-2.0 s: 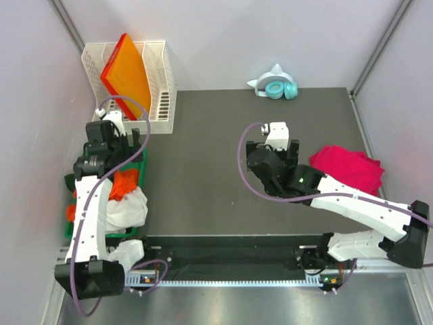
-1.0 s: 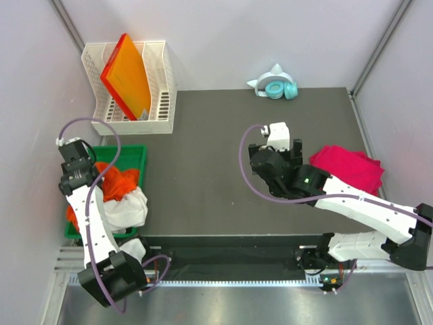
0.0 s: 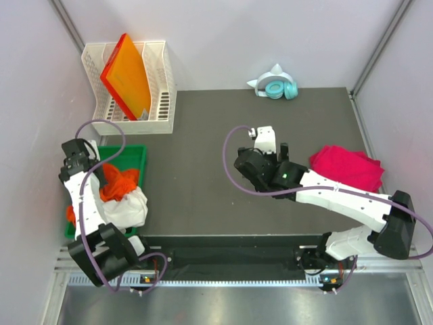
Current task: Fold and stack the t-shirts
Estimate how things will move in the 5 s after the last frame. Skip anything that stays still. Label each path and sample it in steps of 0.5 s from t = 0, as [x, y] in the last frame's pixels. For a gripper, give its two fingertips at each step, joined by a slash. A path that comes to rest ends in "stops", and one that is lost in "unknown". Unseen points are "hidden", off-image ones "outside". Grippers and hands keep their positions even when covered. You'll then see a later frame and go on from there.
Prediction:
white and green printed t-shirt: [114, 204] [122, 184] [133, 167] [154, 161] [163, 159] [171, 178] [177, 181] [176, 178] [179, 180] [179, 180] [184, 179]
green plastic bin: [107, 192] [106, 192] [106, 192] [115, 191] [136, 188] stops
orange t-shirt: [104, 192] [95, 190] [90, 189] [104, 191] [124, 190] [134, 192] stops
robot's left gripper: [98, 188]/[98, 188] [71, 111]/[71, 111] [172, 85]/[172, 85] [203, 70]/[203, 70] [180, 49]/[180, 49] [184, 102]/[184, 102] [200, 110]/[200, 110] [197, 95]/[203, 99] [192, 98]/[199, 102] [177, 112]/[183, 116] [165, 120]/[171, 123]
robot's right gripper: [251, 161]/[278, 158] [247, 159]/[274, 156] [253, 155]/[282, 154] [266, 161]/[295, 163] [264, 164]/[292, 165] [259, 164]/[286, 165] [235, 175]/[262, 169] [200, 199]/[222, 186] [180, 200]/[200, 188] [200, 183]/[202, 182] [221, 154]/[222, 154]

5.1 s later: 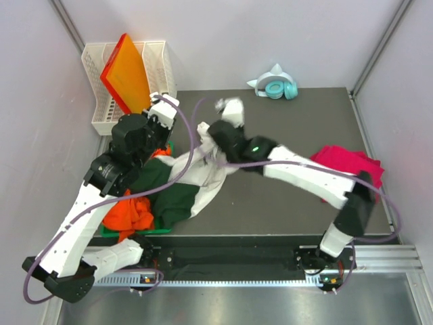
white and green printed t-shirt: [185, 179] [302, 151] [302, 160] [300, 169] [299, 178] [299, 179] [299, 179] [267, 171] [225, 169] [219, 170] [230, 162]
green plastic bin: [137, 188] [137, 188] [136, 189] [134, 189] [133, 190] [111, 197] [99, 200] stops
orange t-shirt: [134, 192] [134, 192] [133, 191] [131, 189] [130, 188] [104, 194] [93, 199] stops
robot's left gripper: [164, 121]/[170, 125] [164, 131]/[170, 135] [175, 157]/[179, 160] [182, 183]/[183, 184] [174, 183]/[174, 183] [149, 183]/[149, 183] [133, 184]/[133, 184] [127, 149]/[147, 151] [138, 149]/[155, 148] [144, 154]/[159, 152] [139, 153]/[155, 151]
robot's right gripper: [230, 137]/[230, 137] [313, 90]/[314, 90] [262, 139]/[262, 139] [257, 141]/[257, 141] [253, 145]/[254, 145] [253, 147]/[254, 147] [251, 147]/[251, 147] [224, 120]/[225, 120] [195, 131]/[196, 131] [235, 121]/[235, 121] [278, 106]/[278, 106]

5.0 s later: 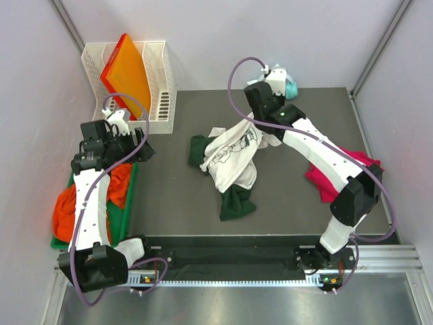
white and green printed t-shirt: [231, 161] [235, 160] [238, 160] [240, 160] [241, 164] [239, 165] [223, 163] [204, 161] [195, 164] [195, 173] [195, 181]
robot's left gripper: [139, 153]/[155, 151] [152, 155]/[168, 155] [177, 148]/[193, 152] [207, 154]/[221, 165] [206, 159]/[216, 166] [206, 157]/[206, 157] [142, 97]/[142, 97] [135, 96]/[135, 96] [143, 121]/[143, 121] [140, 134]/[140, 134] [142, 147]/[142, 147]
robot's right gripper: [275, 107]/[276, 107] [250, 83]/[250, 83] [261, 94]/[261, 94] [260, 100]/[260, 100] [262, 103]/[262, 103] [263, 107]/[264, 107] [271, 124]/[272, 124] [265, 167]/[265, 167] [230, 215]/[231, 215] [218, 198]/[238, 191] [223, 172]/[243, 168]

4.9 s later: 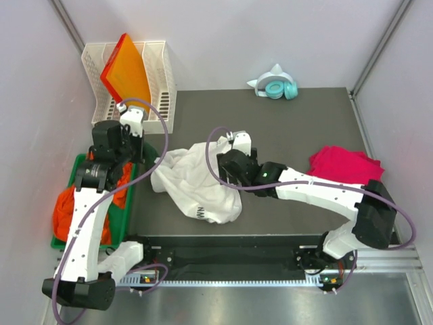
white and green printed t-shirt: [195, 180] [196, 185] [196, 186] [196, 186] [196, 186] [196, 186] [197, 184] [203, 167] [210, 135] [218, 113] [223, 117]
robot's left gripper: [142, 146]/[142, 146] [138, 158]/[138, 158] [139, 160]/[139, 160] [141, 162]/[141, 162] [130, 164]/[130, 164] [121, 165]/[121, 165] [121, 166]/[121, 166] [121, 150]/[121, 150] [112, 108]/[112, 108] [96, 61]/[96, 61] [77, 63]/[77, 63]
robot's right gripper: [223, 171]/[243, 168] [217, 186]/[232, 182] [220, 185]/[237, 182] [230, 183]/[242, 182] [231, 179]/[245, 180] [229, 184]/[238, 184] [235, 186]/[235, 186] [251, 119]/[251, 119] [288, 92]/[288, 92] [338, 59]/[338, 59] [356, 50]/[357, 50]

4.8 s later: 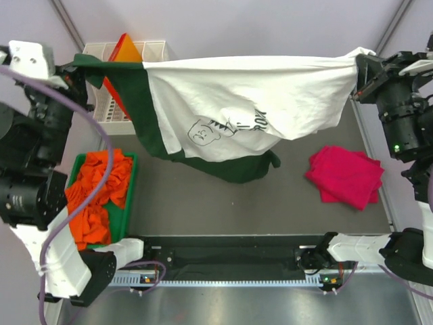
white and green printed t-shirt: [225, 110] [221, 130] [217, 130] [228, 119] [228, 107] [208, 95] [222, 150] [235, 157] [237, 162] stops
robot's left gripper: [79, 60]/[79, 60] [97, 69]/[97, 69] [94, 81]/[94, 81] [79, 66]/[79, 66] [125, 32]/[125, 32] [67, 32]/[67, 32] [112, 59]/[112, 59] [154, 100]/[154, 100] [147, 90]/[170, 92] [183, 108]/[205, 117] [209, 161]/[226, 174]
robot's right gripper: [366, 53]/[367, 53] [335, 43]/[336, 43] [311, 85]/[312, 85] [327, 48]/[328, 48] [323, 20]/[324, 20] [354, 31]/[355, 31] [334, 49]/[335, 49] [297, 86]/[297, 86] [278, 77]/[304, 78] [285, 109]/[309, 109] [277, 154]/[299, 154]

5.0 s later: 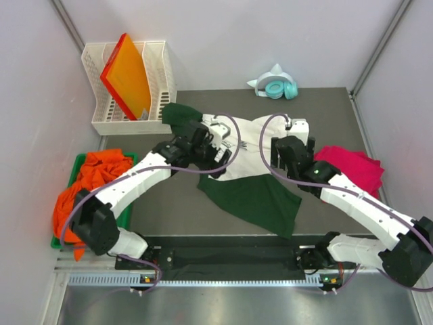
white and green printed t-shirt: [237, 162] [237, 162] [237, 162] [231, 159] [221, 152] [205, 151] [186, 157] [186, 157] [186, 157] [190, 156] [198, 154]
robot's left gripper: [208, 158]/[225, 171] [216, 178]/[231, 191] [227, 169]/[241, 180] [229, 178]/[233, 181] [222, 176]/[222, 176] [158, 121]/[158, 121] [155, 137]/[155, 137] [156, 138]/[156, 138] [155, 138]/[155, 138] [153, 141]/[153, 141] [152, 144]/[152, 144]
robot's right gripper: [277, 154]/[300, 154] [277, 159]/[300, 160] [279, 158]/[301, 161] [279, 160]/[300, 162] [278, 160]/[298, 162] [275, 160]/[294, 162] [225, 182]/[239, 175] [200, 190]/[211, 182] [206, 191]/[207, 191] [238, 153]/[239, 153] [273, 135]/[273, 135]

